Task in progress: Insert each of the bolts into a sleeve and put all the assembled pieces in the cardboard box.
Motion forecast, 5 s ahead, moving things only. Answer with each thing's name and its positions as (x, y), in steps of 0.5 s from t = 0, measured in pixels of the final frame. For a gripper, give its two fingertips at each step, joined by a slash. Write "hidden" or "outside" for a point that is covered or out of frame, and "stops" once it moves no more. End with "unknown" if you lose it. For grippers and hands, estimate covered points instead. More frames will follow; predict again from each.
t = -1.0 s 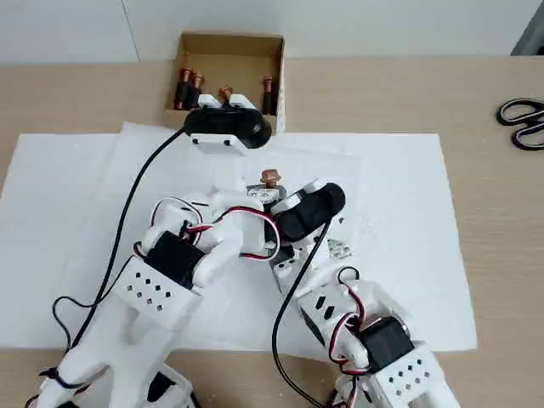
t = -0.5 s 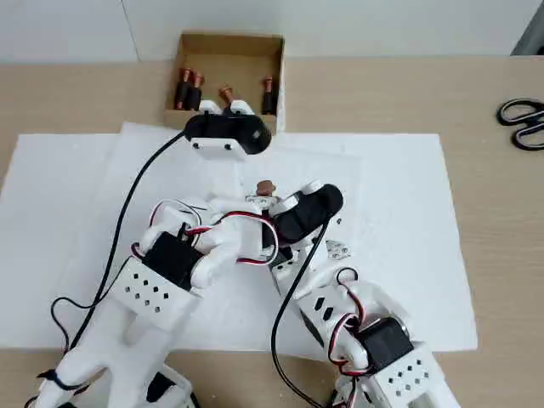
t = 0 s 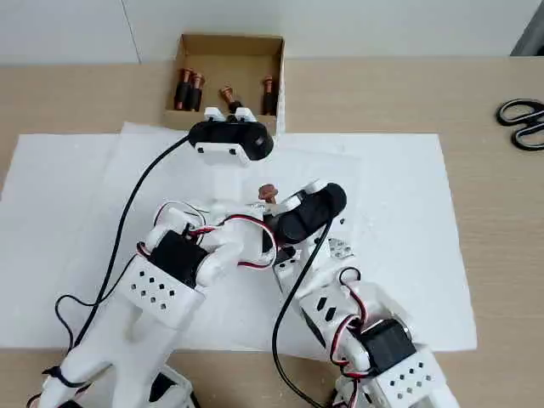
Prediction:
copper bolt: (272, 208) hidden hidden (313, 212) (303, 169) (288, 97) hidden hidden hidden hidden hidden
left gripper: (280, 207)/(264, 208) (285, 211)/(261, 213) (258, 216)/(229, 219) (211, 221)/(177, 225) (193, 229)/(160, 231) (194, 238)/(166, 238) (196, 244)/(170, 242) (197, 245)/(172, 243) (198, 246)/(173, 244) (190, 239)/(164, 238) (174, 231)/(139, 231)
right gripper: (267, 223)/(283, 214) (266, 223)/(282, 215) (278, 221)/(294, 213) (297, 217)/(313, 210) (295, 173)/(312, 167) (281, 102)/(296, 97) (263, 74)/(277, 70) (249, 79)/(263, 76) (246, 92)/(260, 88) (235, 61)/(264, 49) (307, 71)/(364, 53)

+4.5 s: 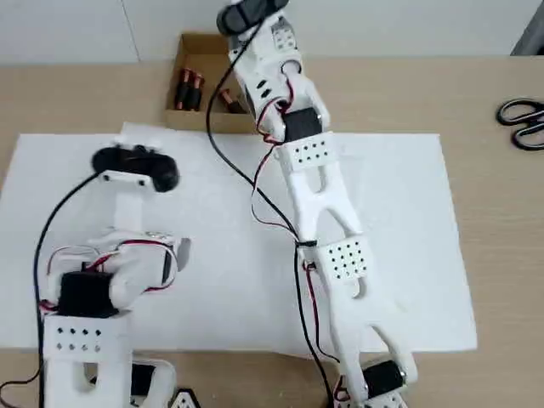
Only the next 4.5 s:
left gripper: (190, 239)/(164, 238) (174, 231)/(139, 231) (159, 224)/(114, 225) (170, 219)/(132, 227) (182, 235)/(149, 238) (184, 241)/(152, 243) stops
right gripper: (235, 61)/(264, 49) (307, 71)/(364, 53) (379, 81)/(464, 57) (362, 197)/(422, 177) (341, 238)/(394, 231) (336, 253)/(387, 247) stops

